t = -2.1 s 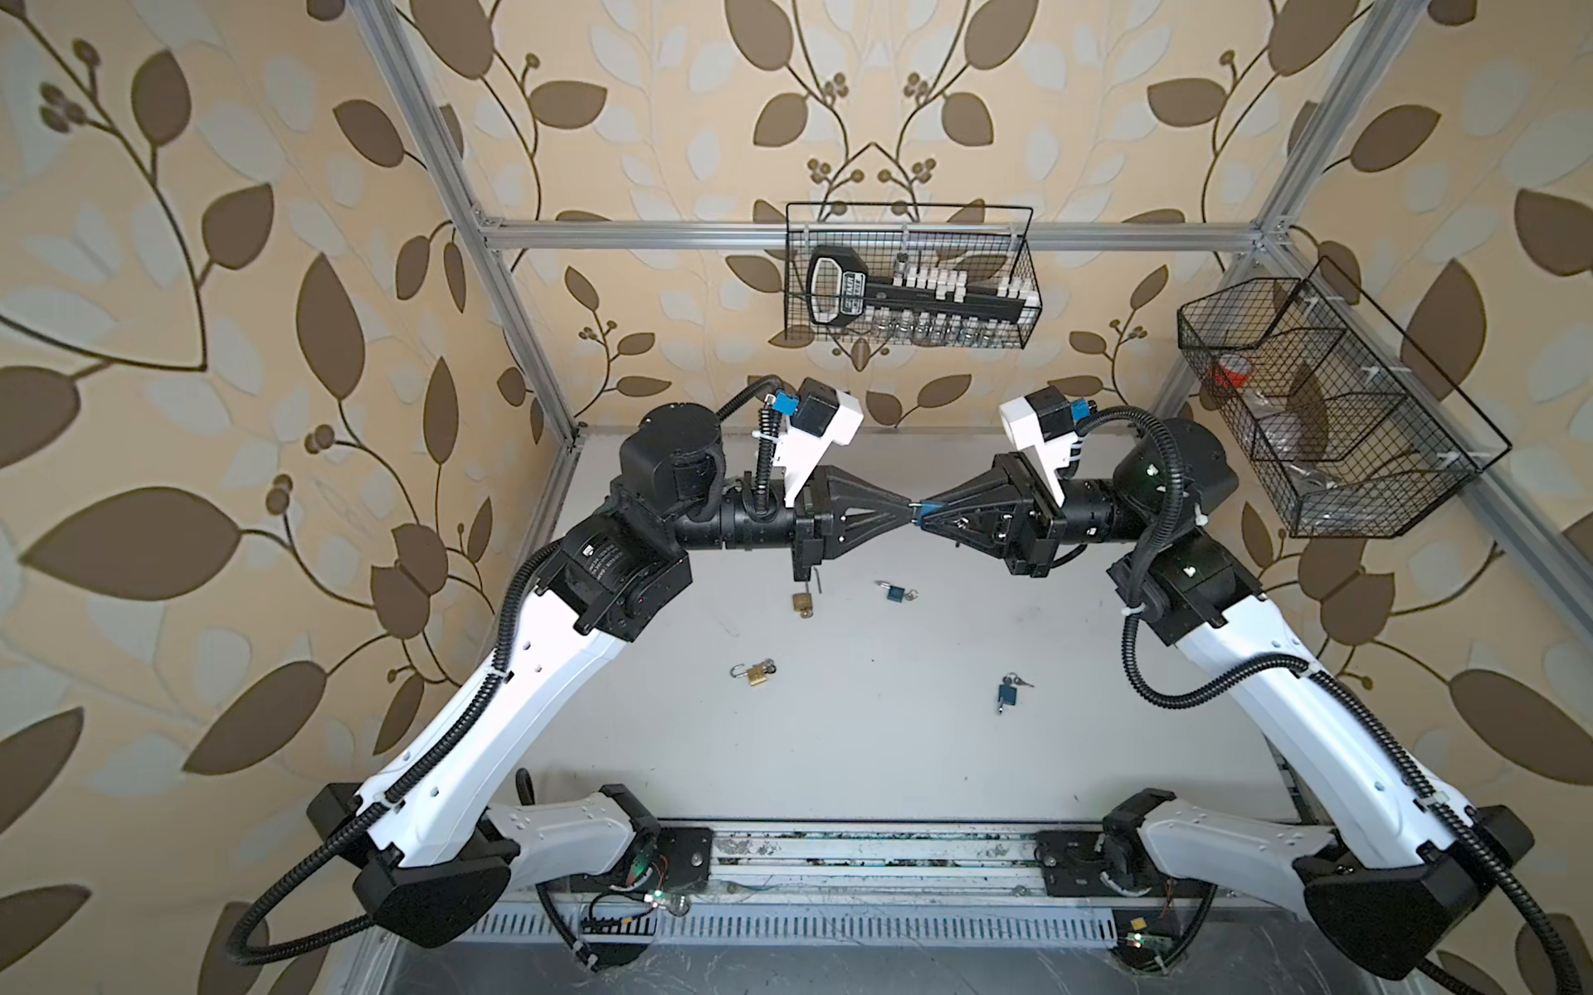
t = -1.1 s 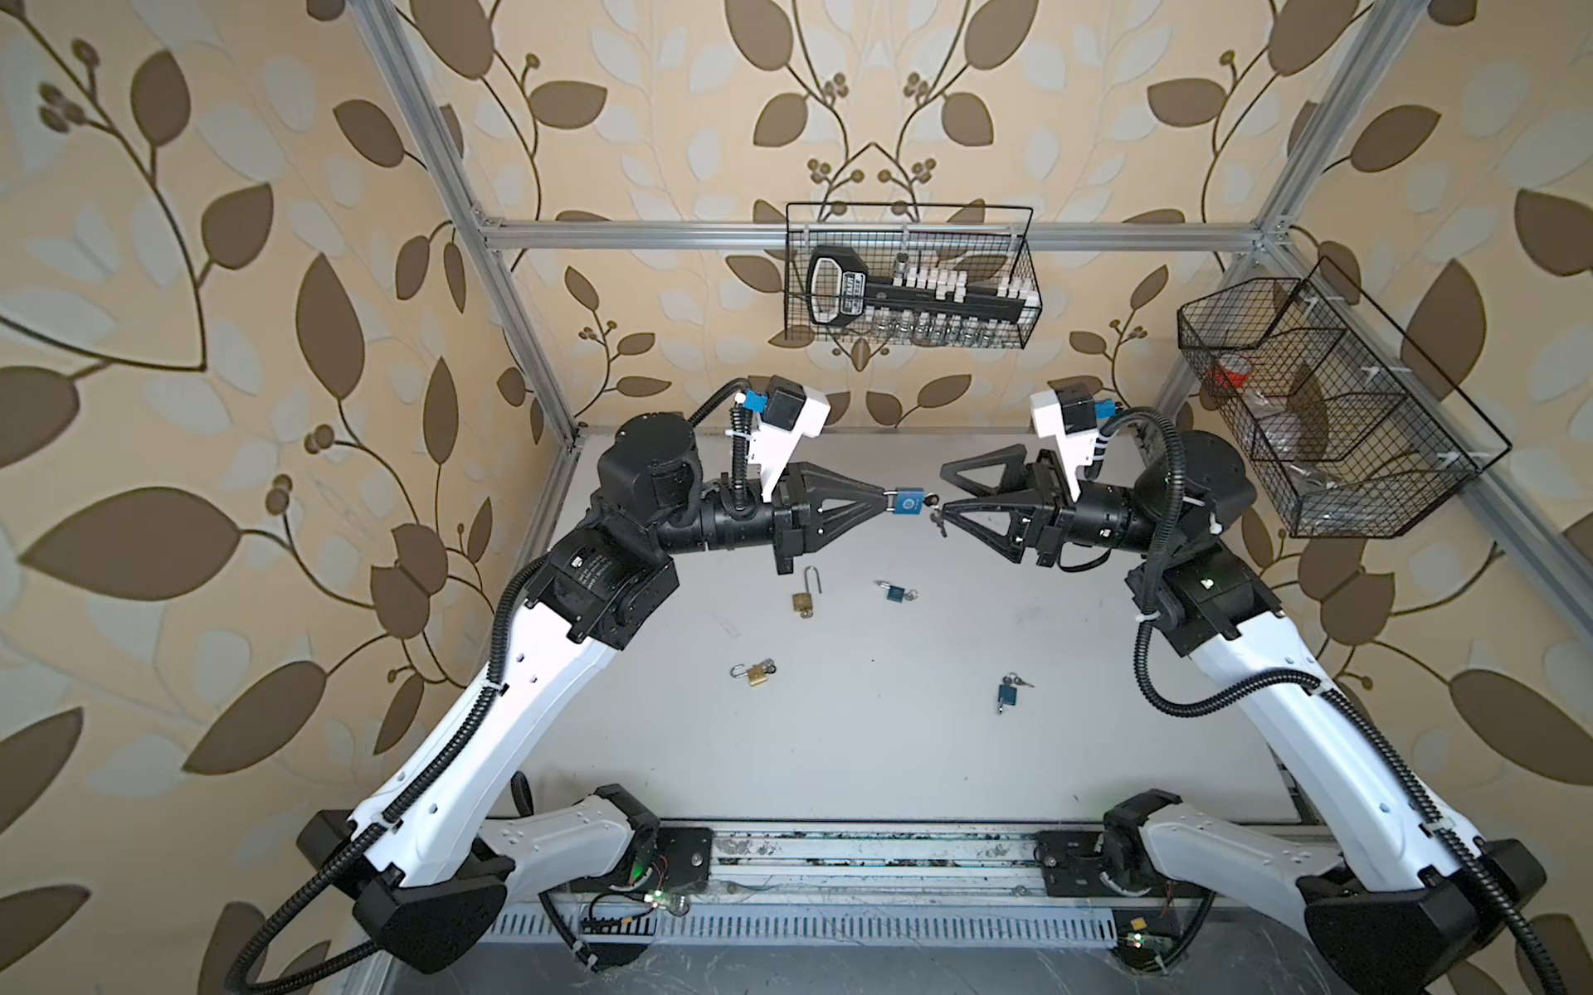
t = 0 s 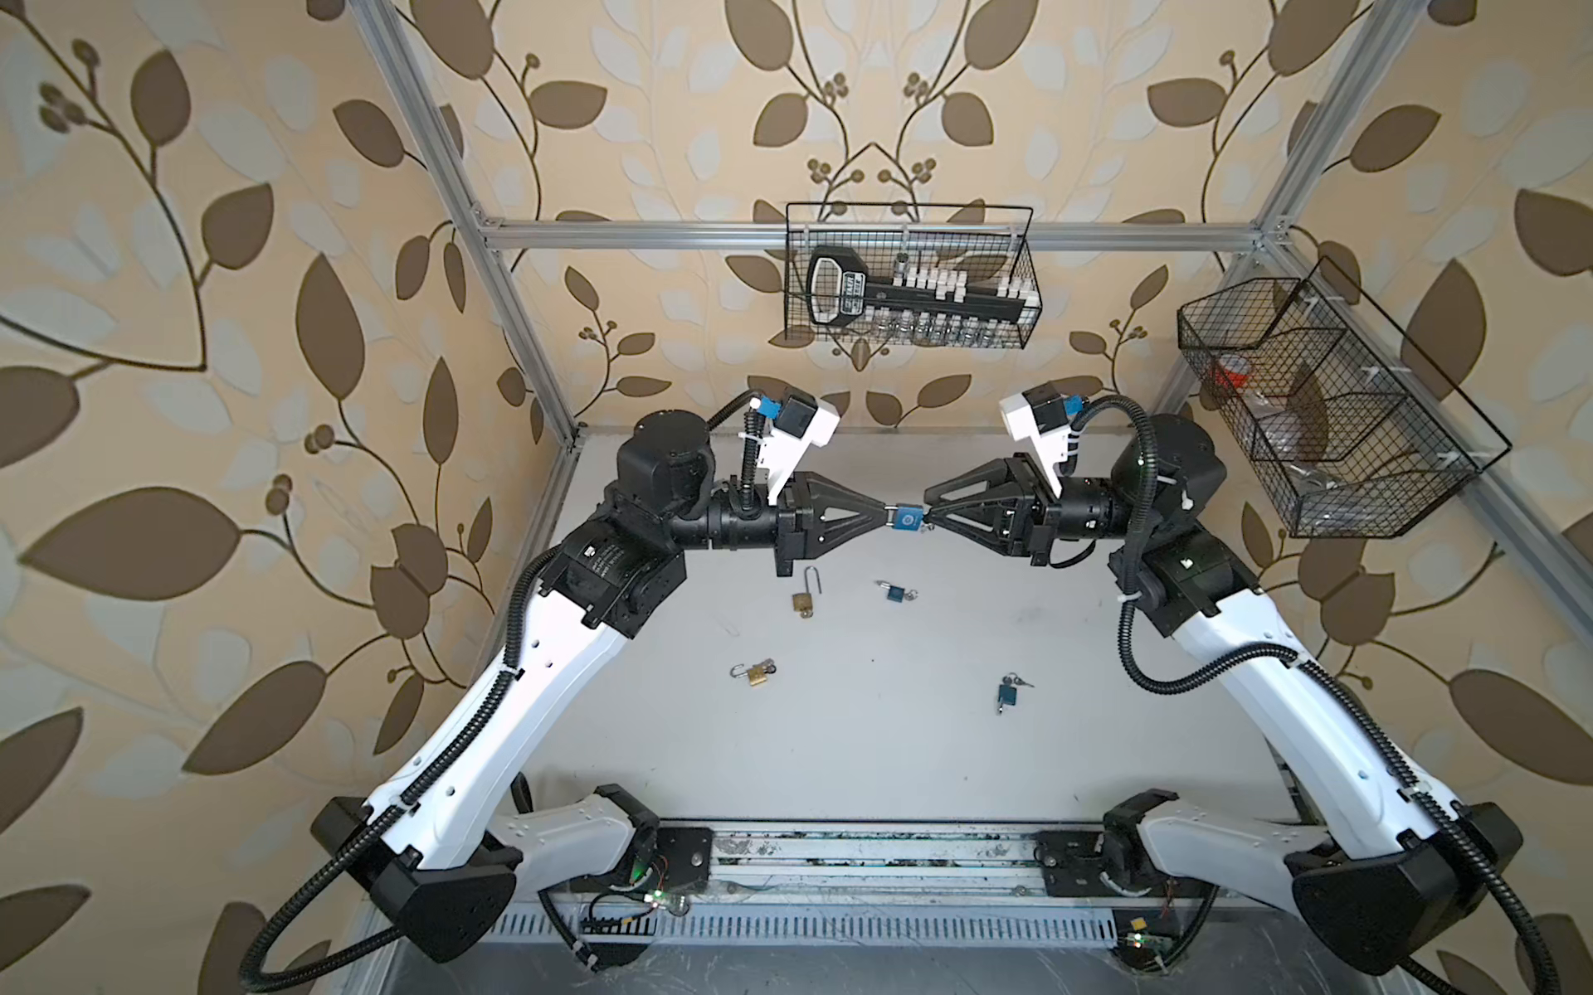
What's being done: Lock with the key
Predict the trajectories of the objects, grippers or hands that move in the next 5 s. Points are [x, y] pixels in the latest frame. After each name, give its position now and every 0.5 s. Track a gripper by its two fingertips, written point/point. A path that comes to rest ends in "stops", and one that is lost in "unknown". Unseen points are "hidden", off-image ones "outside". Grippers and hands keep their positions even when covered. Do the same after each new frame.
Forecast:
blue padlock: [904, 517] [898, 513] [864, 510] [815, 541] [822, 591] [865, 639] [907, 687] stops
small keys on ring: [931, 522] [925, 524] [946, 497] [961, 497] [971, 522] [989, 546] [1007, 570] [1005, 579] [1001, 583] [990, 595] [959, 648]
left gripper: [889, 512]/[889, 520] [883, 506]/[883, 514] [850, 504]/[850, 511] [806, 535]/[806, 542] [816, 583]/[815, 589] [860, 630]/[857, 635] [905, 677]/[900, 680] [905, 689]/[900, 692] [902, 690]/[896, 692] [910, 679]/[903, 682] [894, 642]/[888, 648]
right gripper: [923, 493]/[926, 515] [922, 500]/[923, 512] [947, 480]/[946, 489] [963, 483]/[961, 492] [974, 510]/[971, 517] [992, 535]/[989, 542] [1009, 560]/[1007, 567] [1008, 570]/[1005, 576] [1003, 575]/[1001, 580] [992, 585]/[990, 593] [960, 638]/[958, 645]

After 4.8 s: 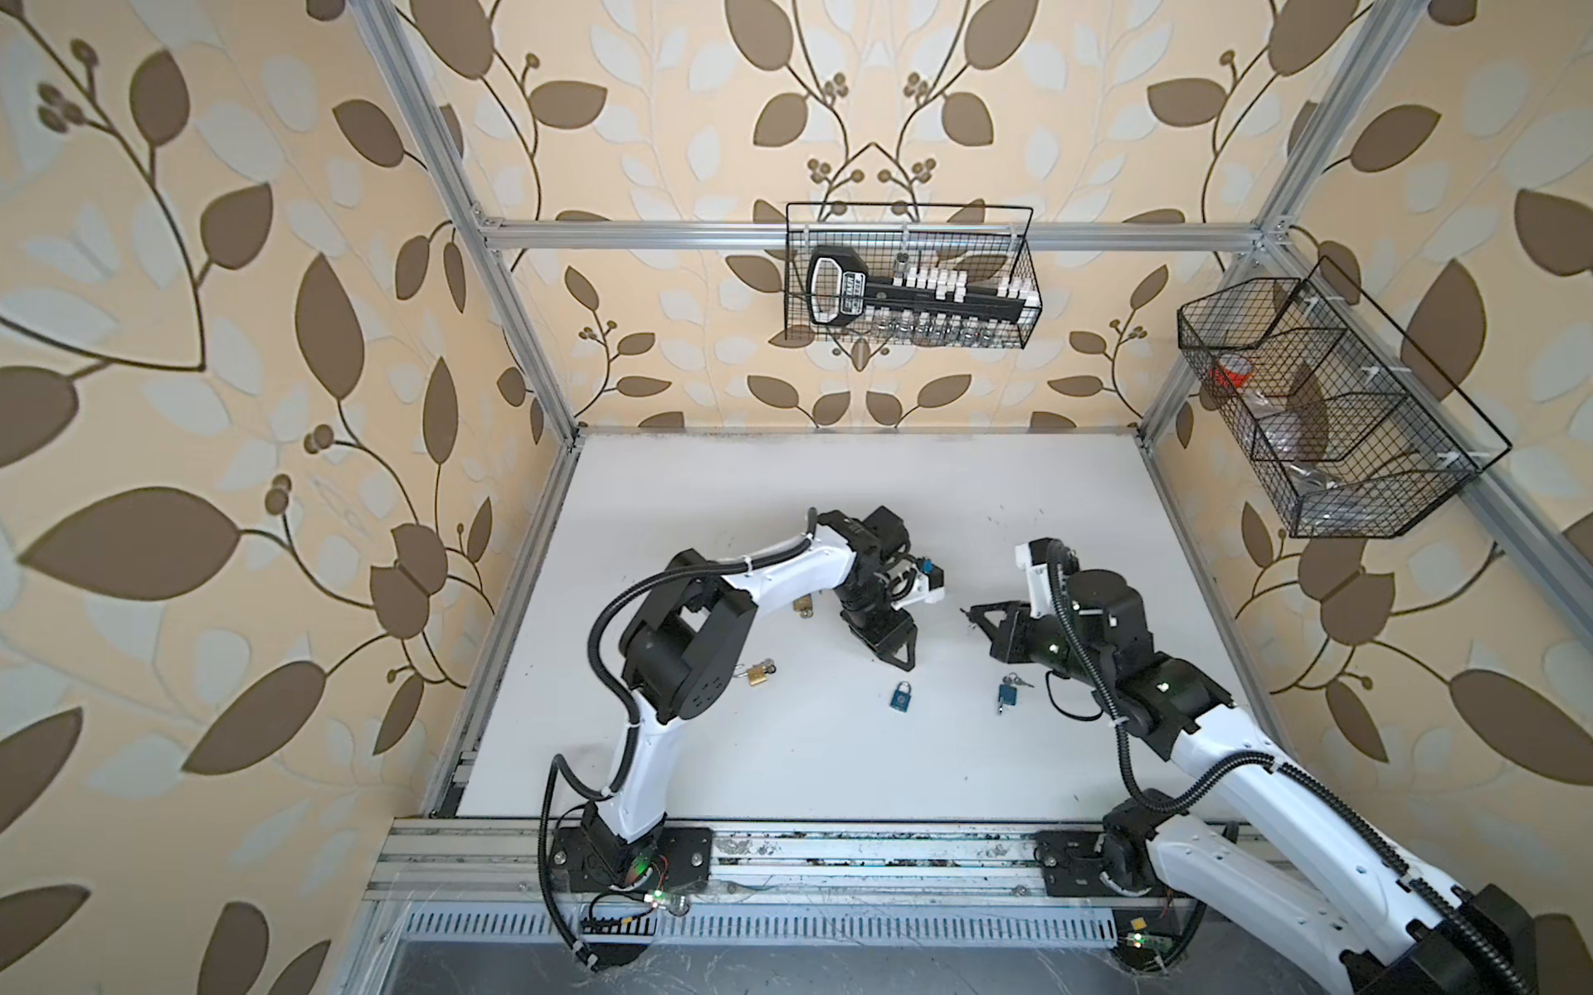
small keys on ring: [968, 617] [940, 711] [936, 719] [928, 704] stops
left gripper: [913, 664]/[906, 669] [856, 598]/[851, 606] [841, 582]/[836, 592] [836, 585]/[834, 595] [836, 585]/[834, 595] [831, 588]/[829, 598] [818, 607]/[815, 621] [846, 639]/[842, 651] [808, 597]/[808, 609] [755, 567]/[755, 574] [737, 567]/[739, 575]
right gripper: [971, 607]/[968, 614] [938, 699]/[937, 707] [928, 706]/[931, 714] [921, 692]/[923, 699] [913, 684]/[919, 692] [916, 676]/[930, 690] [925, 660]/[943, 682] [963, 652]/[974, 684] [927, 617]/[950, 652] [905, 589]/[940, 614] [892, 587]/[926, 611]

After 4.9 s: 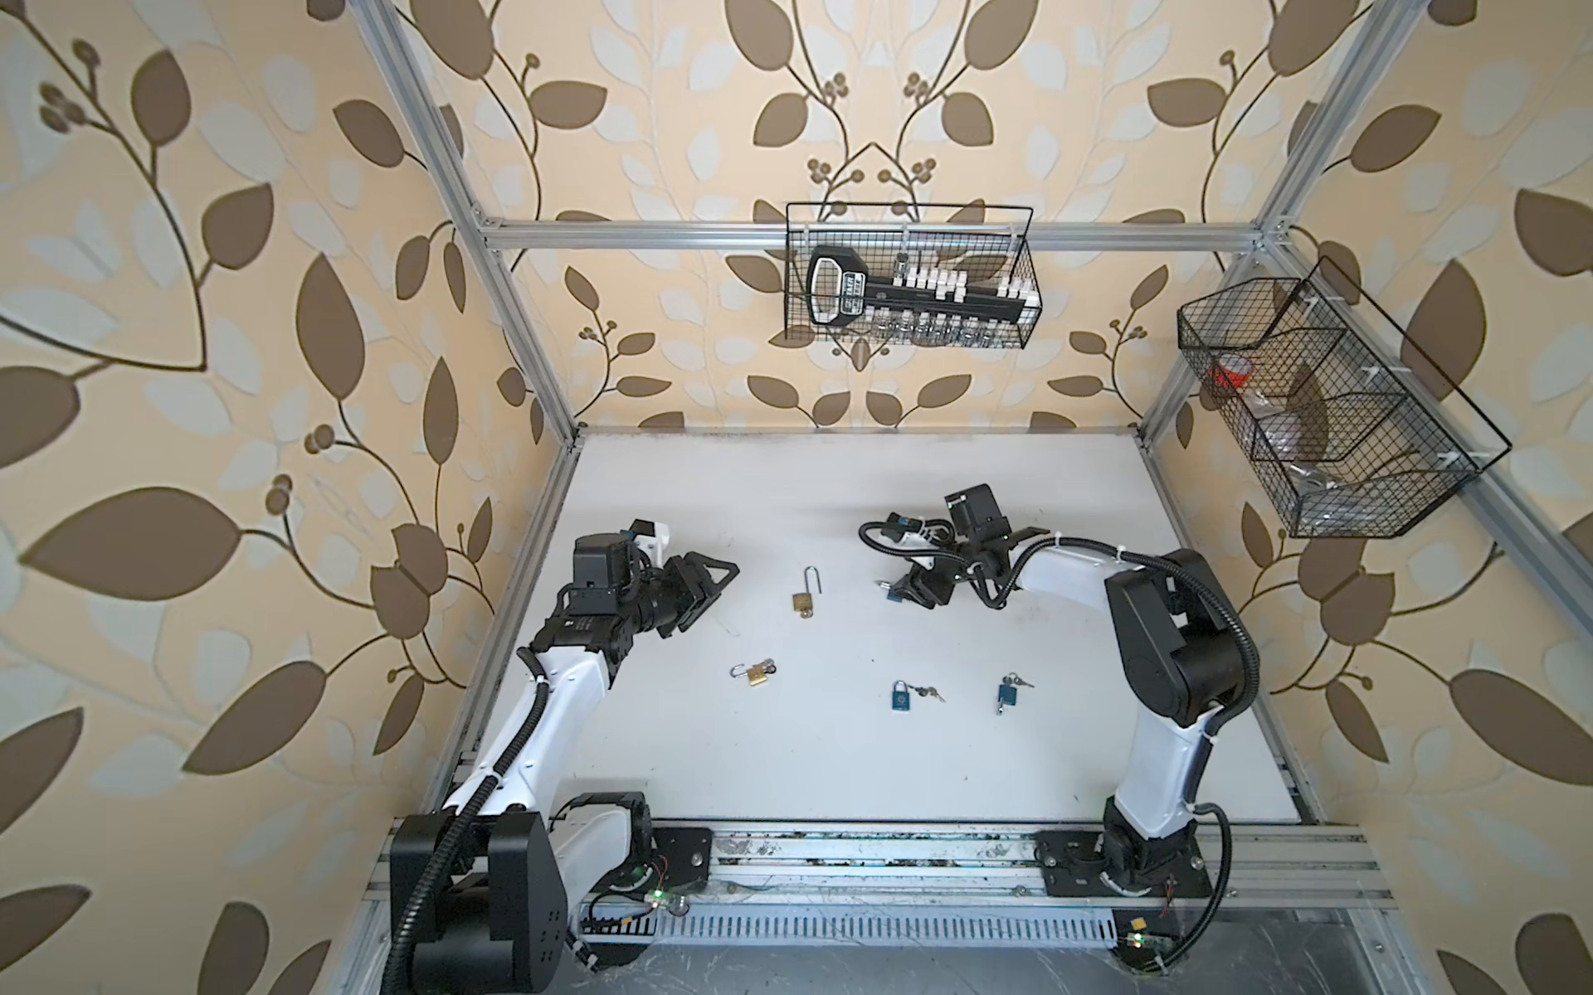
blue padlock: [891, 592] [891, 592] [891, 592] [891, 592] [890, 576] [886, 535] [890, 526] [888, 506] [884, 478] stops
left gripper: [737, 565]/[739, 572] [739, 575]/[739, 582] [735, 567]/[737, 574] [723, 551]/[726, 559] [730, 522]/[732, 530] [764, 473]/[764, 480] [832, 499]/[832, 507] [860, 489]/[861, 497] [861, 455]/[864, 463] [869, 445]/[871, 455] [884, 455]/[884, 465]
right gripper: [894, 585]/[928, 609] [889, 592]/[919, 614] [889, 589]/[903, 608] [890, 585]/[891, 601] [890, 567]/[882, 583] [886, 530]/[876, 547] [891, 519]/[883, 542] [891, 497]/[883, 520] [886, 468]/[879, 488] stops

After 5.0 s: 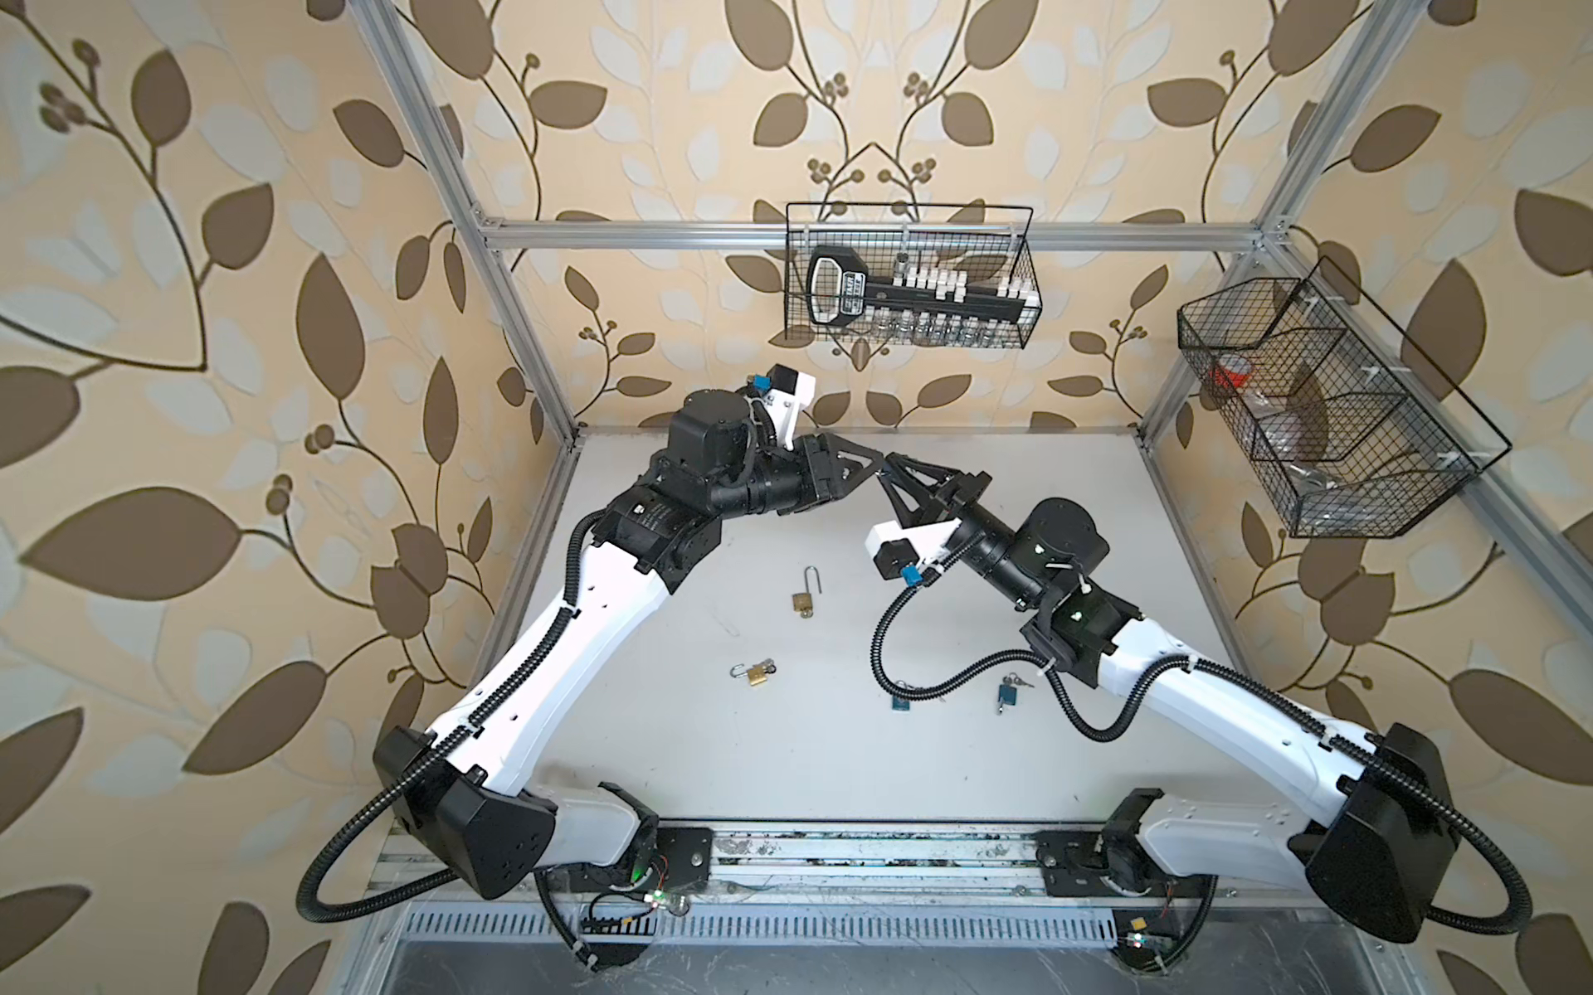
small key with ring: hidden hidden hidden hidden [894, 460] [903, 452] [917, 456] [926, 467] [926, 468] hidden hidden
right gripper: [889, 458]/[879, 480] [889, 458]/[879, 480] [889, 458]/[879, 480] [890, 452]/[873, 489] [894, 438]/[859, 512] [922, 413]/[901, 481] [923, 417]/[917, 469] [906, 438]/[906, 480] [901, 454]/[901, 475] stops

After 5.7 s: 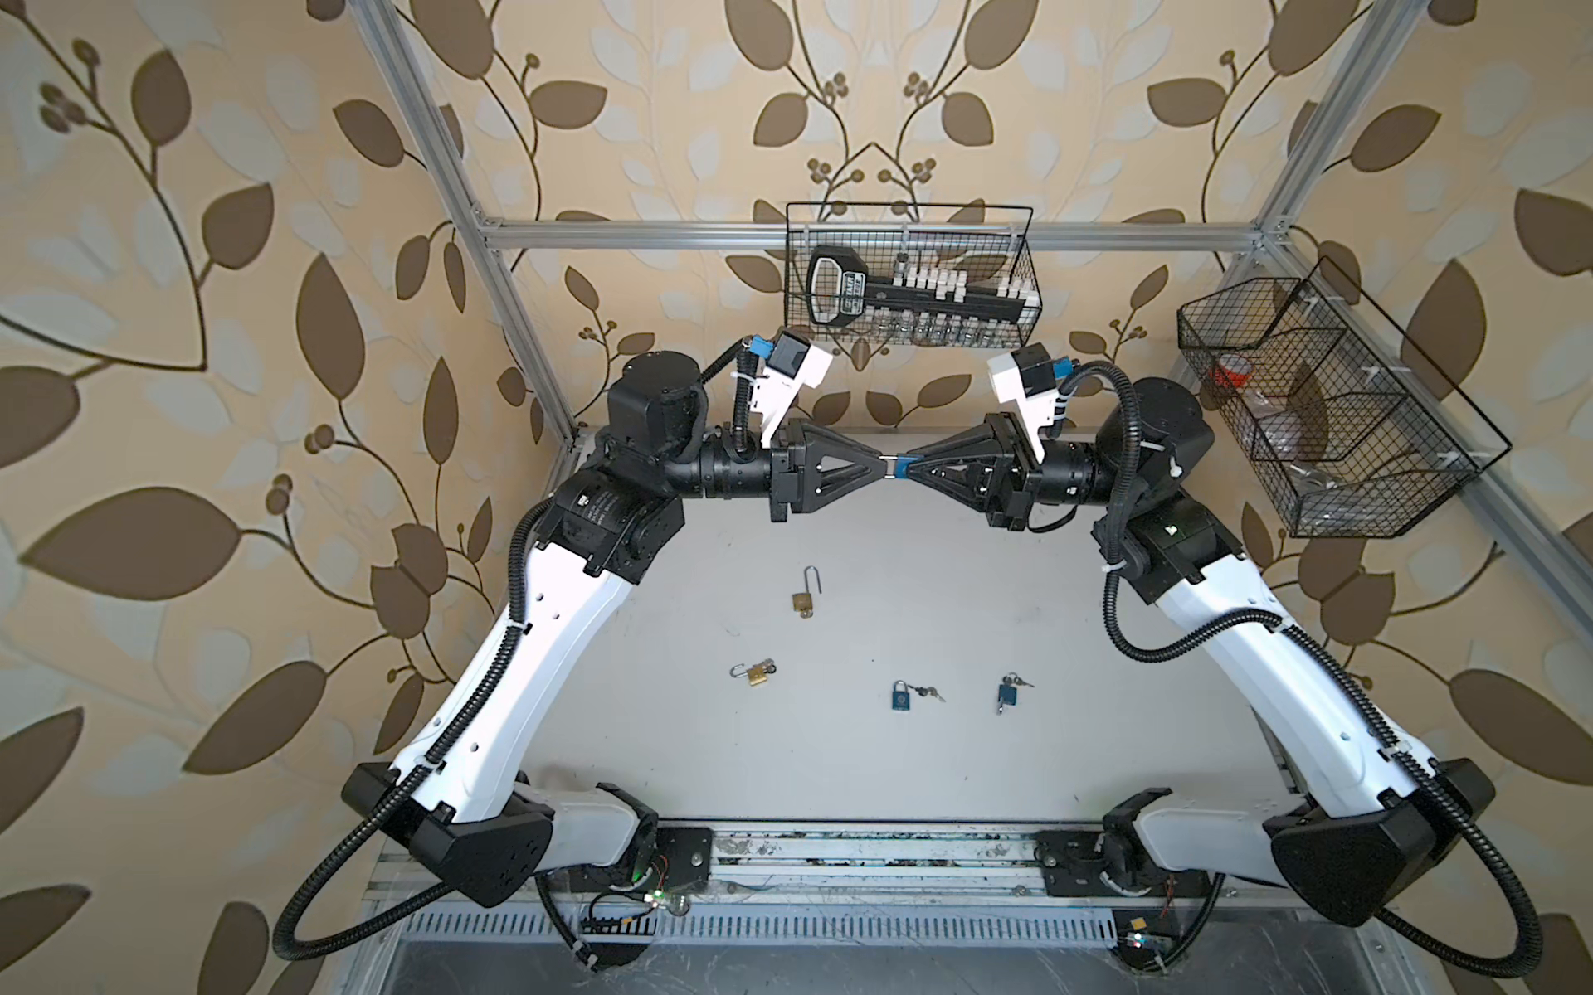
blue padlock: [901, 468] [901, 466] [895, 467] [894, 468] [901, 472] [902, 474] [896, 475] [898, 478] [885, 478] [863, 518] [870, 619]
small key with ring: hidden hidden [919, 470] [919, 470] hidden hidden [923, 480] [923, 483] [930, 475] [952, 473] [974, 509]
left gripper: [886, 460]/[886, 473] [884, 460]/[884, 468] [878, 462]/[878, 470] [879, 463]/[879, 470] [891, 464]/[891, 472] [890, 466]/[890, 474] [881, 468]/[881, 475] [883, 469]/[883, 477] [870, 469]/[870, 477] [853, 510]/[851, 516] [866, 609]/[861, 614]
right gripper: [906, 460]/[906, 473] [906, 460]/[906, 473] [900, 460]/[900, 473] [898, 461]/[898, 473] [904, 464]/[905, 477] [912, 457]/[918, 476] [919, 446]/[928, 473] [920, 459]/[924, 476] [930, 460]/[929, 470] [957, 463]/[954, 472] [976, 499]/[974, 507]

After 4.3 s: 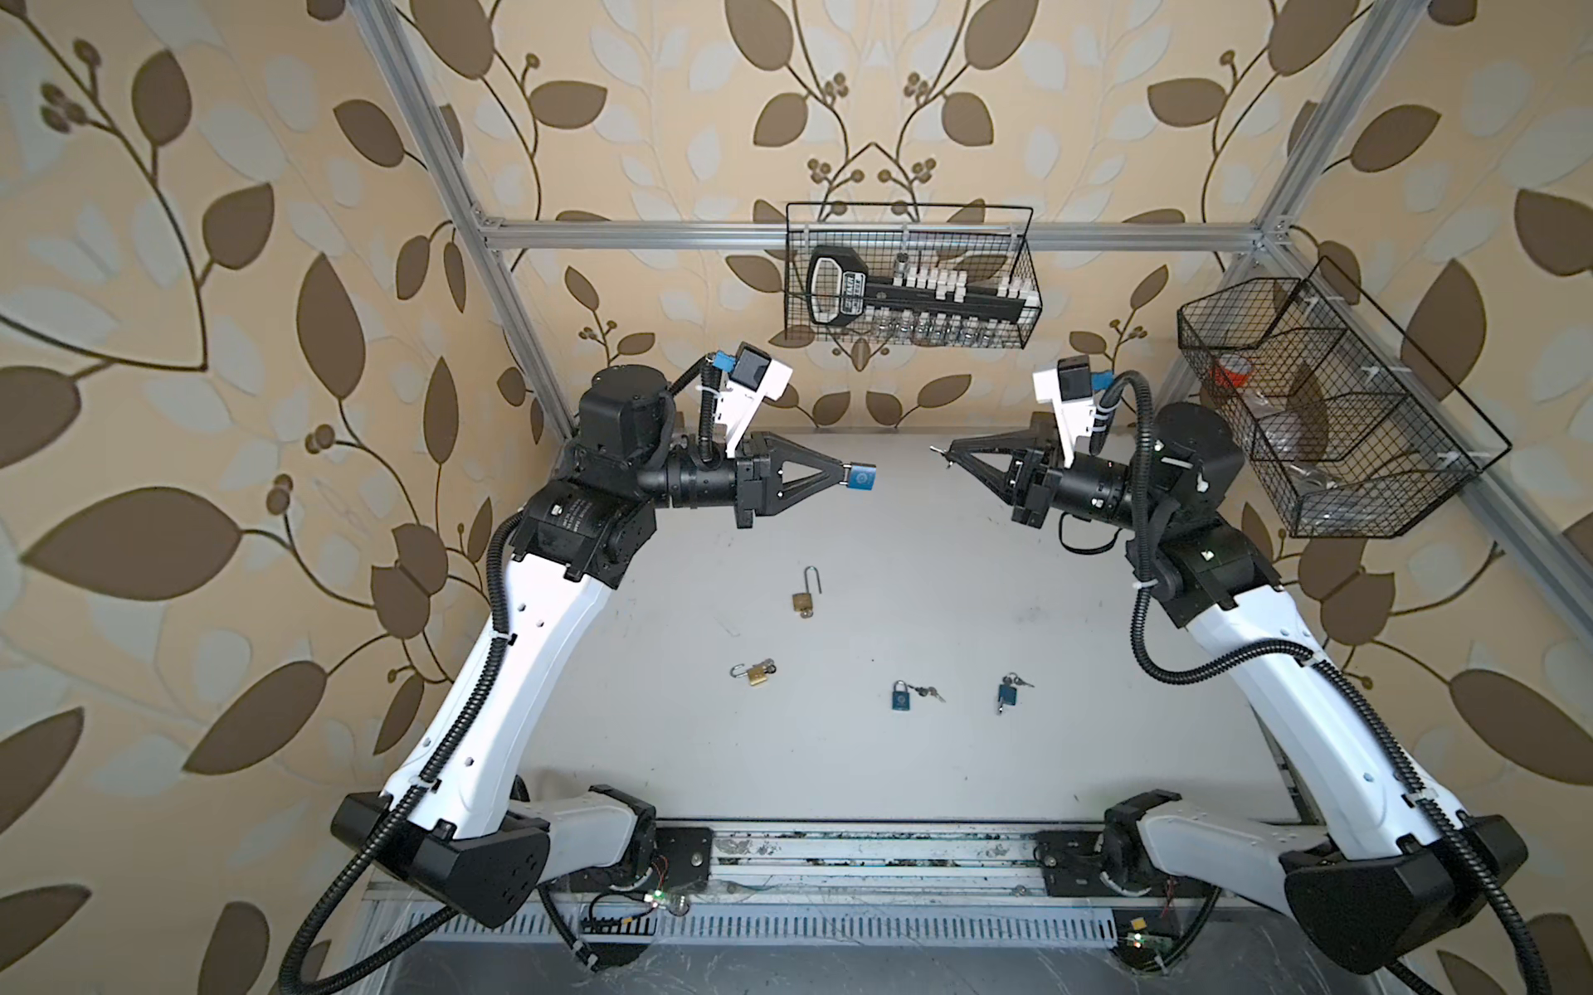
blue padlock: [856, 475] [876, 604] [857, 649] [845, 679] [841, 696] stops
small key with ring: [943, 455] [971, 507] [980, 513] [983, 517] [976, 522] [976, 526] [973, 535] [956, 557] hidden hidden hidden
left gripper: [844, 468]/[844, 475] [871, 595]/[866, 599] [856, 639]/[849, 642] [846, 671]/[839, 673] [844, 686]/[836, 688] [855, 693]/[847, 693] [862, 683]/[850, 686] [868, 658]/[858, 662] [795, 564]/[792, 575] [760, 552]/[760, 564] [759, 553]/[759, 566]
right gripper: [948, 445]/[946, 455] [973, 498]/[971, 505] [983, 503]/[980, 511] [986, 507]/[983, 514] [979, 514]/[976, 522] [978, 518]/[976, 526] [976, 526]/[973, 535] [958, 549]/[956, 557] [904, 645]/[904, 653] [883, 698]/[883, 706] [877, 714]/[879, 721]

